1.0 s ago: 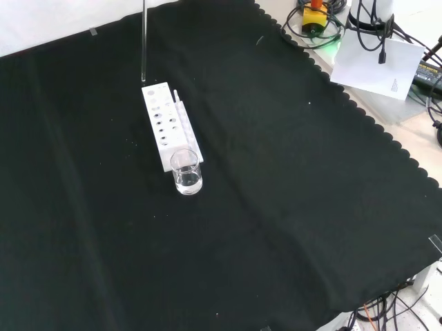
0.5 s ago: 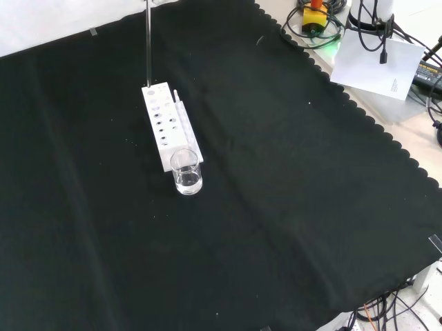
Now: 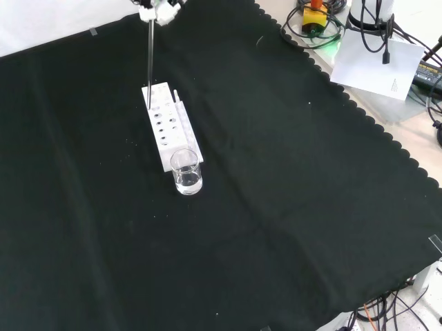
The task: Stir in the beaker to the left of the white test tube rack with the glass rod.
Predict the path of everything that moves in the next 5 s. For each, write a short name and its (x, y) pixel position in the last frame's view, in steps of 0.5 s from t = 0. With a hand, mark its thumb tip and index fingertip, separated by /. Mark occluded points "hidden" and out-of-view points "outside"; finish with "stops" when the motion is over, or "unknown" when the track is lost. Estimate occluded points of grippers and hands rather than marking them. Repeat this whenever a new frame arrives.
glass stirring rod: (151, 55) (165, 82) (172, 93) (178, 112) (177, 132) (181, 144) (184, 144) (187, 143) (189, 142) (185, 139) (182, 136)
white five-fingered robot hand: (157, 17)/(148, 15) (170, 45)/(162, 45) (177, 57)/(169, 57) (183, 74)/(175, 77) (181, 97)/(173, 99) (185, 114)/(178, 117) (188, 113)/(181, 116) (192, 113)/(184, 116) (193, 112)/(186, 115) (190, 108)/(183, 111) (186, 104)/(179, 107)

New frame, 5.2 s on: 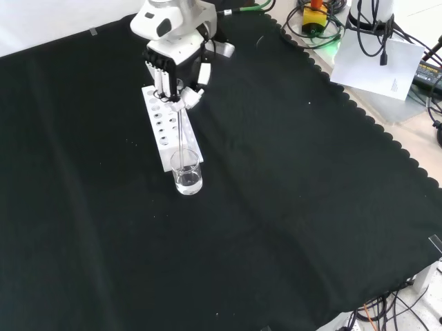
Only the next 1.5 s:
white five-fingered robot hand: (184, 103)/(178, 105) (187, 108)/(180, 111) (178, 110)/(171, 113) (187, 99)/(180, 101)

